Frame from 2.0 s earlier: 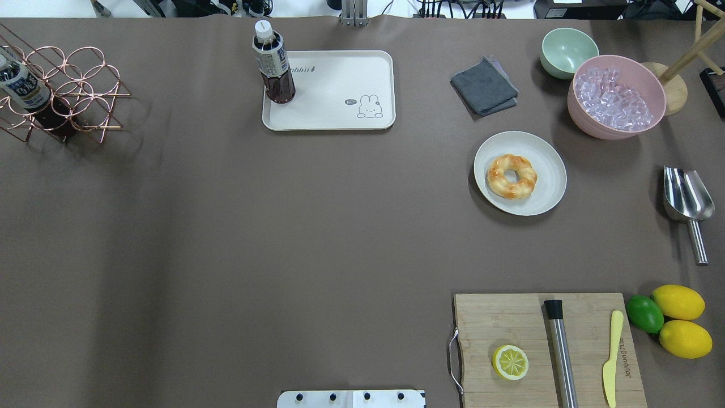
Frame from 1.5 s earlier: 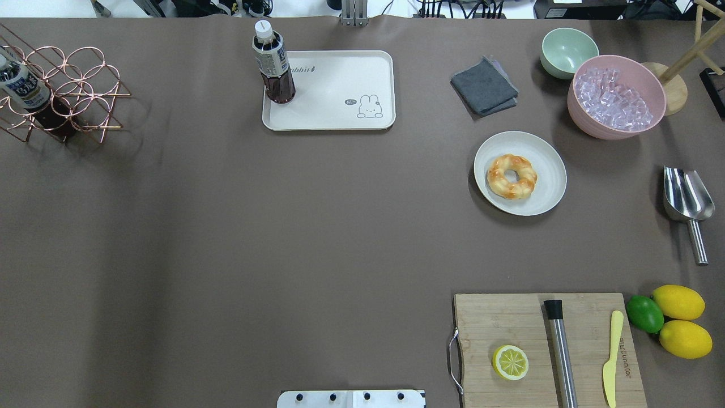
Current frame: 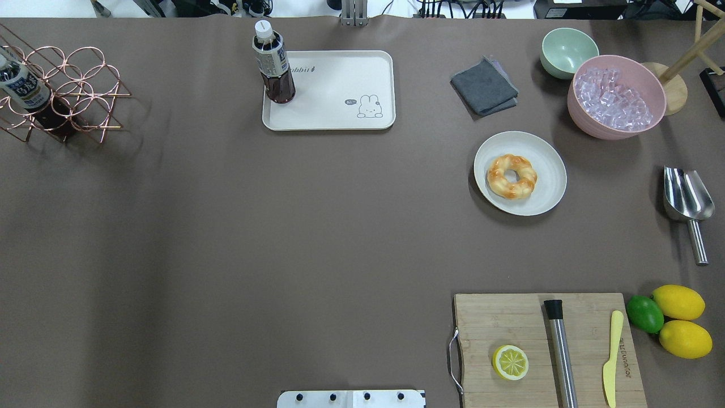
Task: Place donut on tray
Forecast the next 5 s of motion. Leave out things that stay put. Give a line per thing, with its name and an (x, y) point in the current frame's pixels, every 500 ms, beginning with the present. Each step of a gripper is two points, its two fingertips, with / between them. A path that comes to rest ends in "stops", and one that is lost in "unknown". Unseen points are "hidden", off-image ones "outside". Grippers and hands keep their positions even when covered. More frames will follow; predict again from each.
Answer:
white round plate: (520, 173) (520, 173) (520, 173) (520, 173) (520, 173) (520, 173) (520, 173) (520, 173) (520, 173) (518, 173) (488, 163)
golden glazed donut: (512, 177) (512, 177) (512, 177) (512, 177) (512, 177) (512, 177) (512, 177) (512, 177) (512, 177) (510, 177) (482, 167)
black robot gripper: outside outside outside outside outside outside (676, 152)/(681, 155) (601, 158)/(605, 161) (547, 168)/(553, 170) (547, 171)/(551, 172) (524, 156)/(527, 158)

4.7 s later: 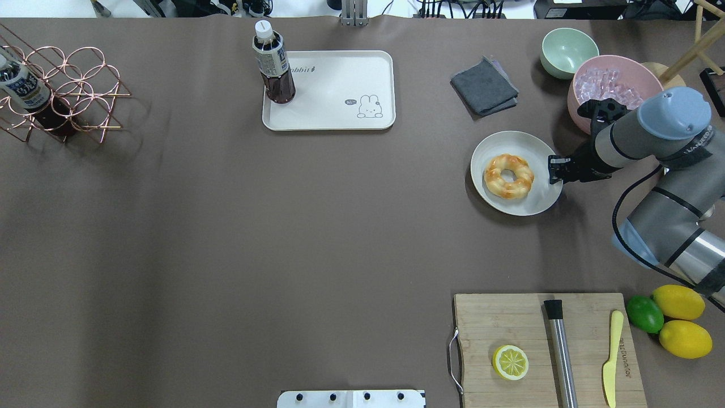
white round plate: (517, 173) (471, 157) (402, 123) (355, 93) (341, 81) stops
golden glazed donut: (509, 177) (465, 161) (395, 128) (351, 97) (336, 82) (331, 80) stops
black robot gripper: (549, 170)/(553, 171) (508, 148)/(512, 150) (436, 113)/(439, 116) (380, 82)/(383, 86) (358, 75)/(362, 78) (364, 79)/(369, 85) (381, 88)/(388, 99) (496, 117)/(502, 125) (629, 150)/(635, 154) outside outside

